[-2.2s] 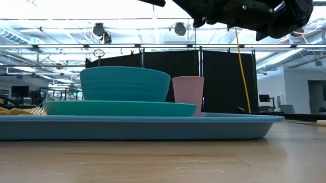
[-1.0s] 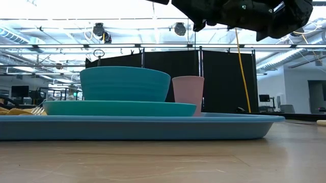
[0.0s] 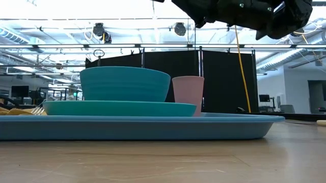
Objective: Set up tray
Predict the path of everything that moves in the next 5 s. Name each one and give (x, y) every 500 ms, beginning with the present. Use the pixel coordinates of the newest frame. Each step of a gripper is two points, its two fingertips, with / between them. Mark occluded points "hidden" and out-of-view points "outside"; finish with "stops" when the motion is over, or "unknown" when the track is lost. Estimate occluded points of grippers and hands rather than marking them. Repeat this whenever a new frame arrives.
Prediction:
metal spoon with orange handle: hidden hidden hidden hidden (80, 19) (69, 34) (60, 31) (57, 13) (58, 11) (60, 12) (61, 13)
robot's left gripper: outside outside outside outside (80, 20)/(80, 20) (64, 41)/(64, 41) (47, 38)/(47, 38) (43, 17)/(43, 17) (49, 20)/(49, 20) (53, 22)/(53, 22) (53, 22)/(53, 22)
robot's right gripper: (170, 1)/(170, 6) (169, 10)/(168, 15) (169, 13)/(168, 18) (169, 11)/(168, 15) outside/(174, 0) outside outside outside/(161, 5) outside/(159, 4) (138, 15)/(135, 27) (126, 1)/(123, 15)

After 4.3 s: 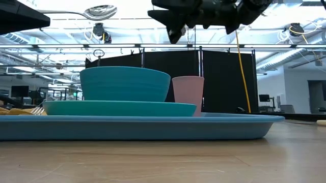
metal spoon with orange handle: (60, 12) (61, 13) (62, 13) (64, 14) (64, 14) (63, 13) (62, 14) (62, 16) (55, 23) (44, 34) (32, 45)
robot's left gripper: (50, 21)/(50, 21) (53, 22)/(53, 22) (54, 23)/(54, 23) (56, 24)/(56, 24) (56, 24)/(56, 24) (56, 24)/(56, 24) (53, 39)/(53, 37) outside outside outside outside
robot's right gripper: (149, 8)/(146, 17) (128, 13)/(125, 25) (123, 5)/(122, 19) (118, 8)/(117, 24) (110, 7)/(110, 21) (110, 14)/(110, 16) (112, 20)/(112, 20) (114, 24)/(114, 24) (113, 24)/(113, 24) (102, 26)/(102, 26) (77, 48)/(77, 48)

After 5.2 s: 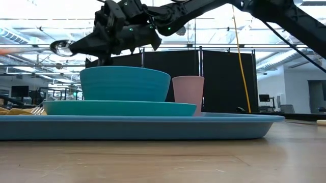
metal spoon with orange handle: (28, 50) (30, 63) (32, 76) (34, 88) hidden hidden hidden hidden hidden hidden hidden
robot's left gripper: outside outside outside outside outside outside outside (17, 14)/outside (61, 29)/outside (93, 4)/outside (110, 2)/outside
robot's right gripper: (73, 51)/(73, 51) (77, 66)/(77, 66) (72, 66)/(72, 66) (72, 69)/(72, 69) (70, 66)/(71, 67) (67, 61)/(68, 63) (67, 47)/(68, 51) (75, 7)/(73, 10) (145, 32)/(145, 32) (202, 14)/(202, 14) (219, 19)/(219, 19)

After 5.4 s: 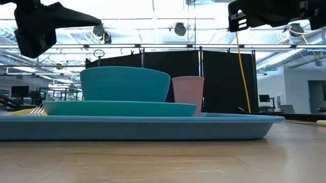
robot's left gripper: (100, 19)/outside (91, 6)/outside (22, 88)/(31, 88) (9, 104)/(18, 108) (13, 109)/(22, 113) (4, 121)/(13, 126) outside/(2, 121) outside/(5, 120) (6, 122)/(15, 127) (15, 89)/(25, 92) outside/(3, 119)
robot's right gripper: (233, 9)/(233, 9) (227, 14)/(227, 14) stops

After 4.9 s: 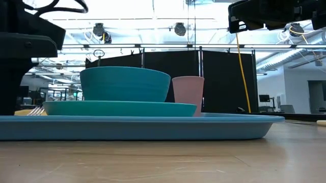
robot's left gripper: outside/(7, 116) outside/(2, 121) outside outside outside outside outside outside outside stops

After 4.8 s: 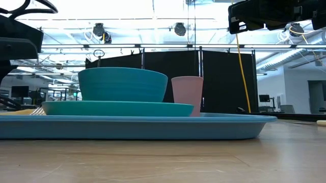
blue tray: (131, 127) (126, 127) stops
robot's left gripper: outside outside outside outside (18, 105)/(19, 105) (17, 109)/(28, 112) (14, 117)/(24, 121) (12, 116)/(22, 120) (17, 110)/(26, 112) (12, 108)/(21, 110) (19, 106)/(28, 107)
robot's right gripper: (228, 17)/(228, 17) (228, 17)/(228, 17) (228, 17)/(228, 17) (228, 17)/(228, 17) (228, 18)/(228, 18) (228, 18)/(228, 18) (228, 18)/(228, 18) (225, 20)/(225, 20) (219, 34)/(219, 34) stops

